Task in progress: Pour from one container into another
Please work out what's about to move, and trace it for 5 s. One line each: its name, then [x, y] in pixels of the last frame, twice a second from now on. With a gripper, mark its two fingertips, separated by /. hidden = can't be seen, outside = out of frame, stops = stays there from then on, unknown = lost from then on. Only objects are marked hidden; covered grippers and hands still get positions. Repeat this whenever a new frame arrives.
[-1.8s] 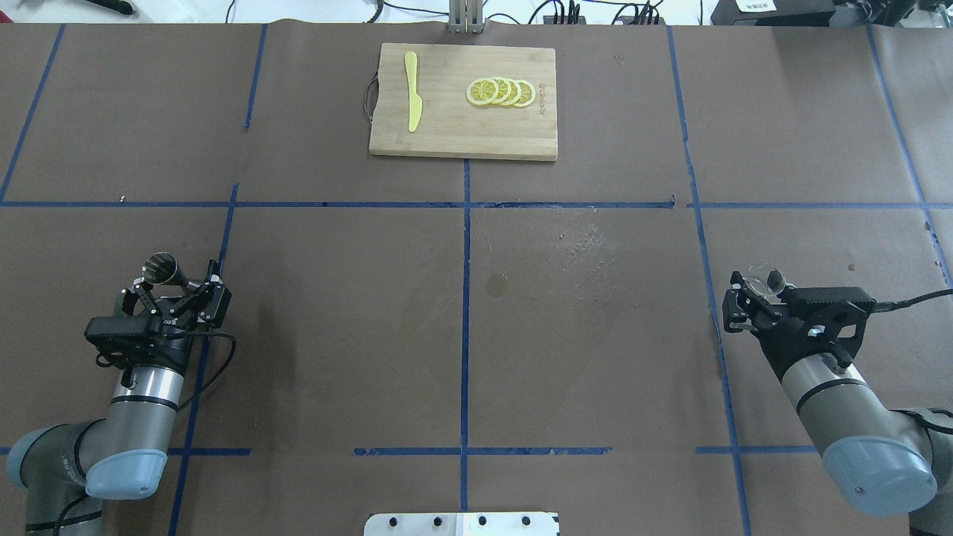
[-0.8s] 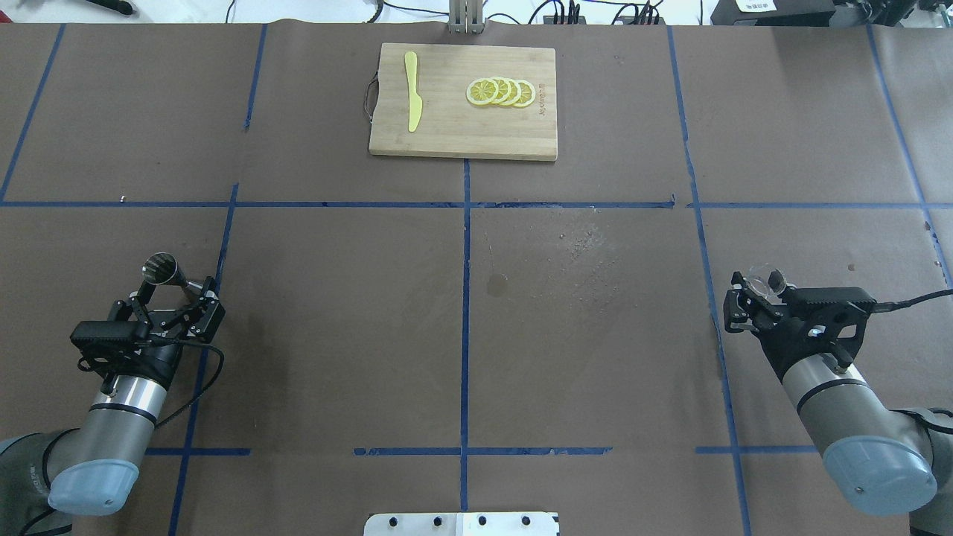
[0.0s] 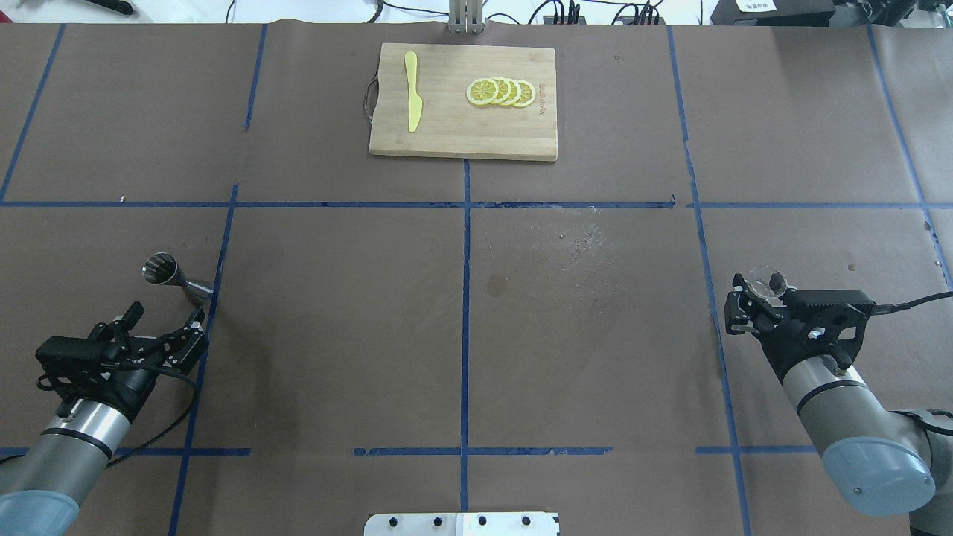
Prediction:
small clear glass cup: [759, 286] [761, 295] [760, 303] [758, 310] [757, 317] [758, 322] stops
robot's right gripper: [738, 278]/[771, 278] [738, 289]/[770, 290] [733, 300]/[763, 301] [733, 304]/[763, 305] [734, 307]/[765, 308] [724, 311]/[779, 312] [722, 312]/[780, 313] [721, 311]/[777, 313] [724, 310]/[775, 311] [723, 315]/[780, 316] [735, 328]/[794, 327]

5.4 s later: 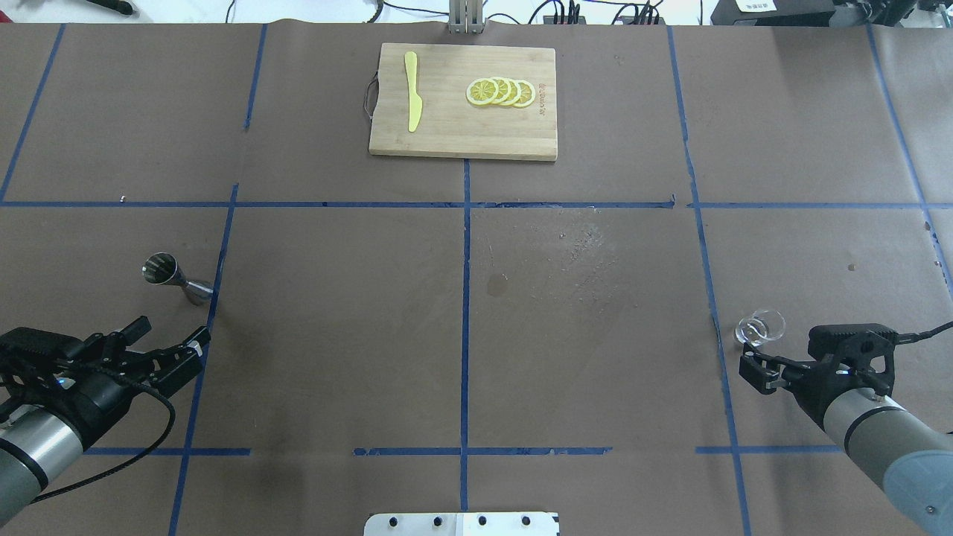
robot's left gripper: [156, 321]/[211, 332] [168, 331]/[226, 344] [144, 307]/[204, 325] [88, 239]/[146, 268] [2, 141]/[59, 181] outside outside outside outside outside outside
robot's right gripper: [753, 353]/[813, 350] [798, 353]/[862, 349] [882, 332]/[944, 323] outside outside outside outside outside outside outside outside

